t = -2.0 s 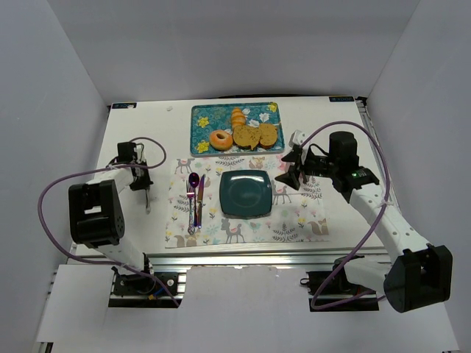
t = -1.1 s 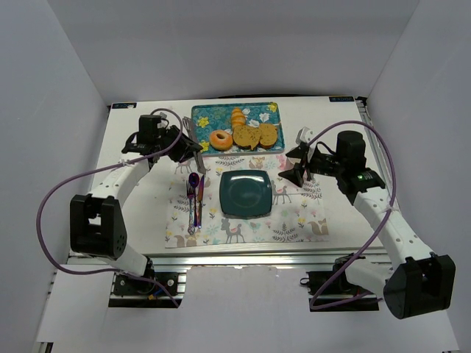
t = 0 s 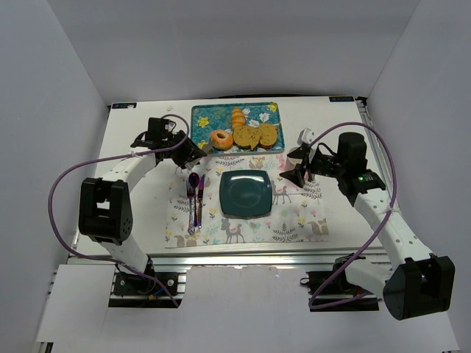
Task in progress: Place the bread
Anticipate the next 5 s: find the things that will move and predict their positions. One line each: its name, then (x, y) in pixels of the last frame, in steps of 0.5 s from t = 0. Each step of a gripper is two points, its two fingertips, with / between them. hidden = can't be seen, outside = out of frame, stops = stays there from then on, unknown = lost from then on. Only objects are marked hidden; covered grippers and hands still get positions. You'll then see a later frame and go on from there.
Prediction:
robot's left gripper: (200, 162)/(206, 155) (203, 157)/(208, 150) (204, 155)/(209, 148) (204, 158)/(209, 150) (204, 159)/(210, 151) (207, 158)/(210, 153) (208, 154)/(210, 151) (206, 159)/(208, 157) (204, 162)/(206, 160) stops

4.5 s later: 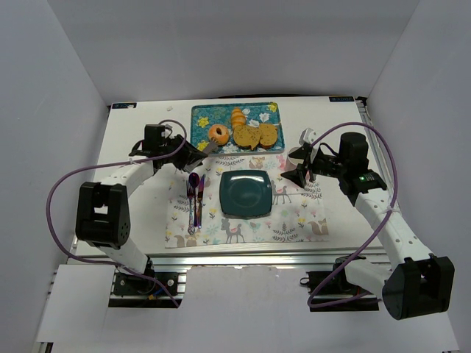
orange bagel: (219, 135) (219, 135) (219, 135) (219, 135) (219, 133) (221, 128) (223, 127) (233, 158) (241, 183) stops
metal tongs: (202, 155) (202, 153) (202, 151) (202, 150) (202, 149) (203, 147) (201, 153) (208, 181) (213, 202) (212, 202) (203, 195)
robot's left gripper: (203, 162)/(206, 156) (203, 162)/(207, 155) (200, 160)/(204, 151) (202, 160)/(206, 151) (203, 156)/(205, 152) (204, 152)/(205, 149) (207, 169)/(208, 166) (214, 202)/(216, 200) (213, 211)/(218, 205) (208, 211)/(215, 205) (202, 198)/(205, 195)

